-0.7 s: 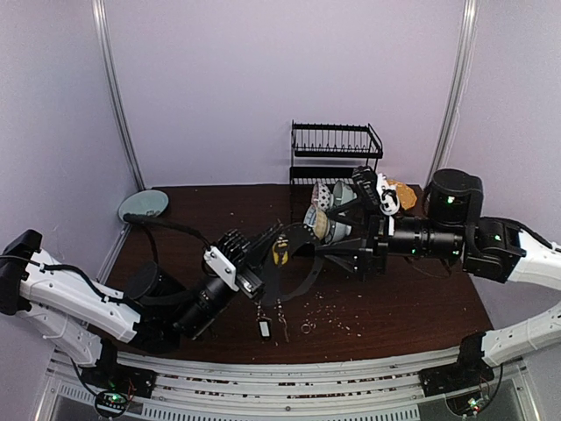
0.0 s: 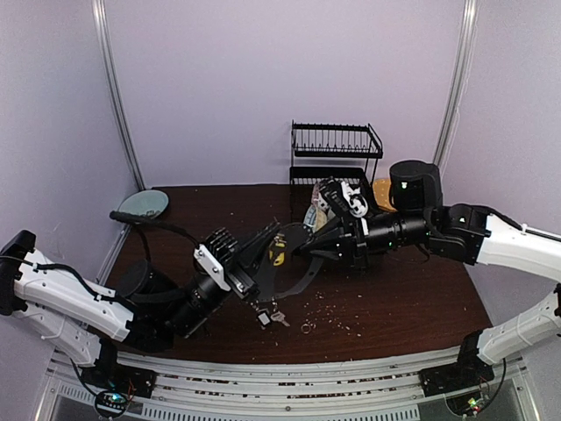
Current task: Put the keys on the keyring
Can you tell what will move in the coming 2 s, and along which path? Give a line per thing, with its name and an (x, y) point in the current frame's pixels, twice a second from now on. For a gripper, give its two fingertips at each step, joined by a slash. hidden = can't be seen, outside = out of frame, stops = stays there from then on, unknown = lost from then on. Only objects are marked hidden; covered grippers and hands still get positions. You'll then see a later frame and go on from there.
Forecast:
grey ring-shaped key holder plate: (289, 261) (305, 271) (312, 312) (320, 321) (323, 324)
key with yellow tag: (277, 252) (282, 264) (291, 300) (299, 300) (302, 300)
black key tag with white label: (264, 319) (278, 321) (295, 354) (299, 365) (300, 368)
silver key: (280, 318) (298, 319) (320, 355) (317, 364) (316, 367)
left gripper: (275, 223)/(279, 227) (240, 220)/(269, 250) (211, 209)/(245, 238) (227, 212)/(253, 246) (198, 220)/(210, 229)
right gripper: (299, 247)/(297, 252) (315, 258)/(314, 263) (318, 291)/(318, 298) (333, 288)/(332, 296) (392, 222)/(391, 236)

